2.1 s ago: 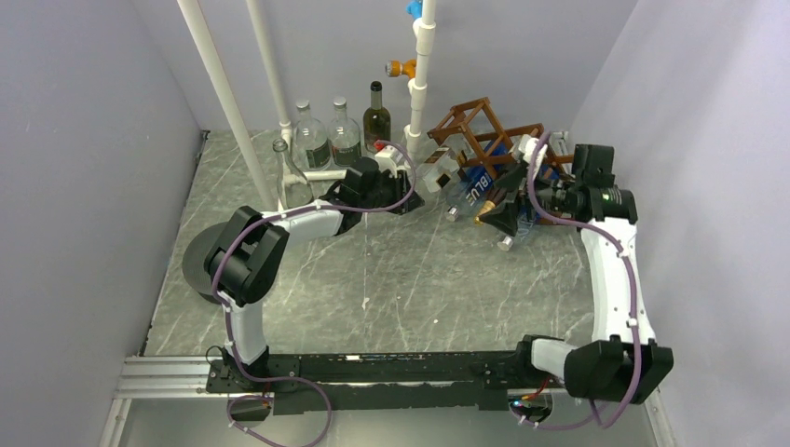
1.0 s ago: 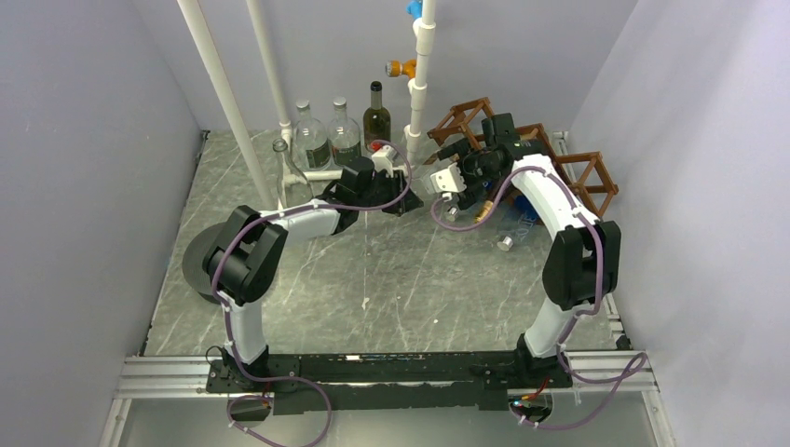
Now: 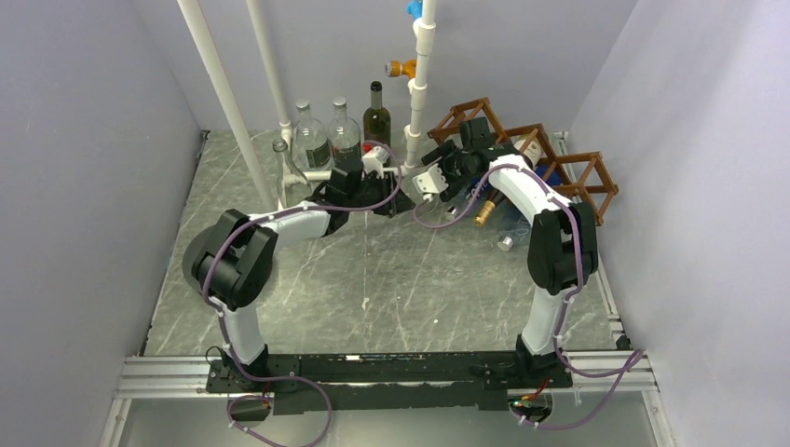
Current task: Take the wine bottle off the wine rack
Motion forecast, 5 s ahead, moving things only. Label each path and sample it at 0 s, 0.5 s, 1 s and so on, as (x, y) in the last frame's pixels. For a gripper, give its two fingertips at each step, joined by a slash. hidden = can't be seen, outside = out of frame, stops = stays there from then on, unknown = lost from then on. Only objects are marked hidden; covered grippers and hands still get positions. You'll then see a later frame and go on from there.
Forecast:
clear square liquor bottle: (428, 180) (414, 191) (395, 211) (388, 225) (382, 239) (380, 247) stops
robot's left gripper: (409, 205)/(415, 206) (395, 212)/(402, 213) (373, 227)/(380, 228) (360, 252)/(367, 252) (354, 259)/(363, 259) (354, 249)/(367, 252) (360, 225)/(378, 231) (369, 224)/(387, 238) (373, 208)/(391, 226) (389, 213)/(392, 217) (385, 212)/(391, 218)
robot's right gripper: (441, 180)/(430, 158) (428, 189)/(416, 167) (407, 207)/(394, 184) (398, 248)/(388, 224) (392, 264)/(386, 240) (387, 267)/(384, 242) (383, 276)/(380, 253) (386, 272)/(384, 250) (388, 272)/(385, 250) (389, 271)/(386, 249) (387, 266)/(384, 235)

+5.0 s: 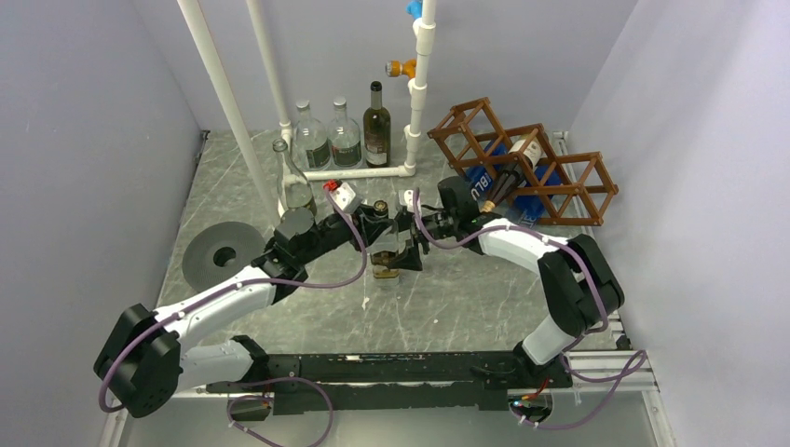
clear square liquor bottle: (384, 246) (362, 225) (351, 194) (346, 189) (342, 183) (338, 179) stops
robot's left gripper: (385, 211)/(391, 218) (363, 187)/(371, 193) (350, 156)/(359, 160) (336, 140)/(346, 142) (325, 133)/(344, 136) (313, 127)/(349, 132) (321, 141)/(354, 152) (342, 178)/(366, 195) (351, 192)/(371, 206) (354, 197)/(372, 209) (366, 205)/(380, 216)
robot's right gripper: (387, 266)/(384, 234) (395, 257)/(393, 225) (397, 257)/(394, 224) (399, 257)/(395, 225) (400, 258)/(396, 226) (404, 261)/(399, 227) (416, 264)/(410, 226) (444, 256)/(444, 217) (468, 245)/(481, 213) (482, 227)/(502, 211) (485, 223)/(504, 211)

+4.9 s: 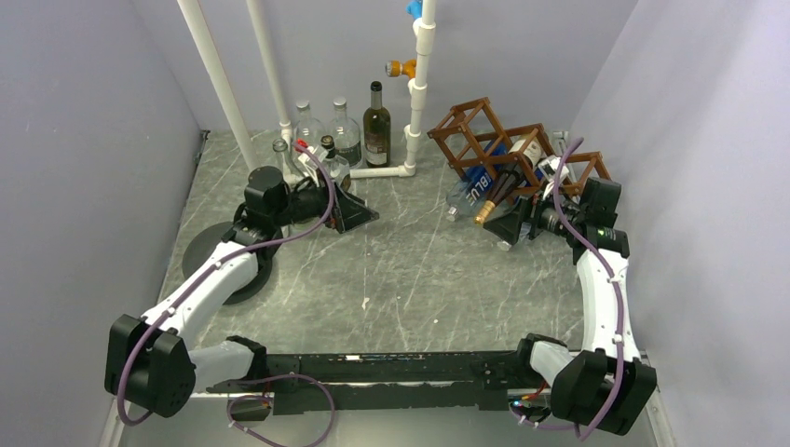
robot's left gripper: (364, 204)/(378, 215) (397, 223)/(413, 233) (438, 219)/(455, 224) (458, 206)/(477, 206) (466, 209)/(483, 207) (478, 206)/(492, 203) (489, 207)/(503, 203) (496, 211)/(508, 207) (499, 212)/(510, 209) (500, 213)/(506, 211) (497, 215)/(503, 213)

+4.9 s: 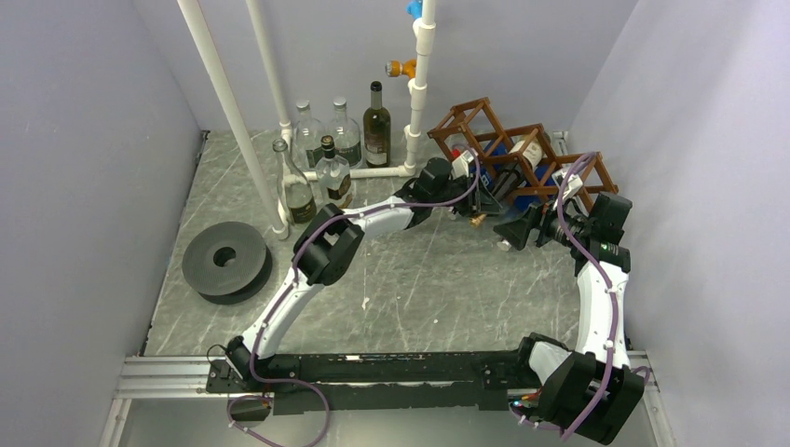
dark wine bottle with gold foil: (509, 178) (505, 184) (496, 192) (489, 198) (485, 203) (482, 205) (480, 208) (475, 209) (471, 210) (469, 214) (466, 228)
robot's left gripper: (498, 214)/(504, 212) (490, 222)/(496, 220) (480, 232)/(485, 230) (472, 239)/(477, 237) (466, 245)/(470, 244) (463, 248)/(468, 246) (460, 251)/(465, 248) (456, 252)/(461, 249) (455, 252)/(460, 249) (454, 254)/(459, 251) (449, 266)/(454, 262)

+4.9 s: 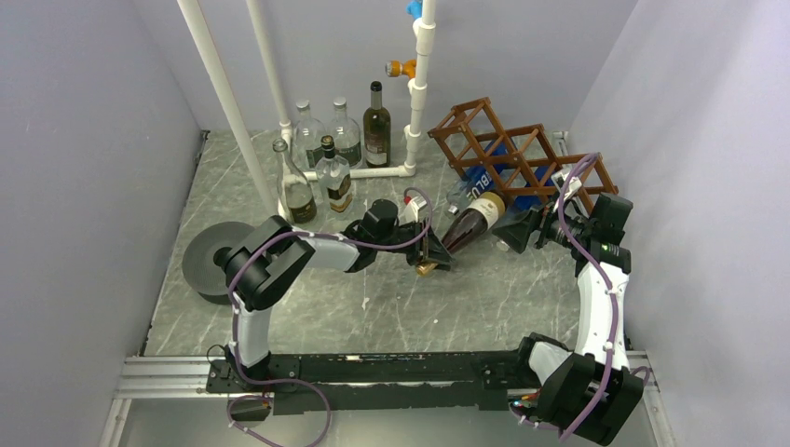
dark wine bottle with gold foil: (467, 227) (462, 233) (454, 241) (446, 249) (442, 255) stops
robot's left gripper: (450, 265)/(455, 261) (442, 271)/(448, 268) (431, 281)/(437, 277) (413, 289)/(421, 286) (411, 289)/(419, 286) (411, 289)/(419, 285) (411, 288)/(419, 284) (407, 280)/(420, 273) (398, 274)/(409, 276) (384, 248)/(393, 266) (362, 245)/(375, 273)
robot's right gripper: (494, 228)/(514, 216) (493, 231)/(513, 217) (483, 244)/(497, 220) (453, 274)/(450, 236) (430, 280)/(419, 243) (419, 286)/(408, 253) (414, 278)/(406, 255) (412, 274)/(404, 250) (412, 274)/(404, 250) (415, 278)/(409, 254) (418, 278)/(413, 254)

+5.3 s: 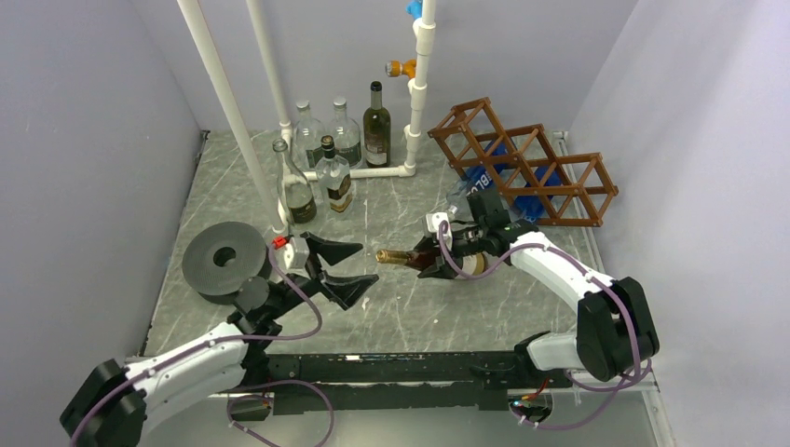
dark wine bottle with gold foil: (439, 262) (439, 263) (440, 261) (436, 258) (421, 244) (404, 222) (400, 199) (391, 178) (387, 170) (383, 163) (380, 156)
robot's left gripper: (362, 246)/(377, 274) (384, 241)/(402, 264) (401, 237)/(413, 249) (405, 237)/(411, 243) (391, 222)/(398, 228) (382, 191)/(390, 196) (387, 162)/(394, 167) (387, 145)/(395, 150) (379, 132)/(388, 137) (378, 125)/(386, 130) (378, 103)/(390, 110)
robot's right gripper: (417, 274)/(414, 251) (417, 273)/(414, 250) (417, 272)/(415, 249) (416, 275)/(412, 245) (433, 256)/(430, 218) (444, 251)/(443, 214) (448, 246)/(450, 210) stops

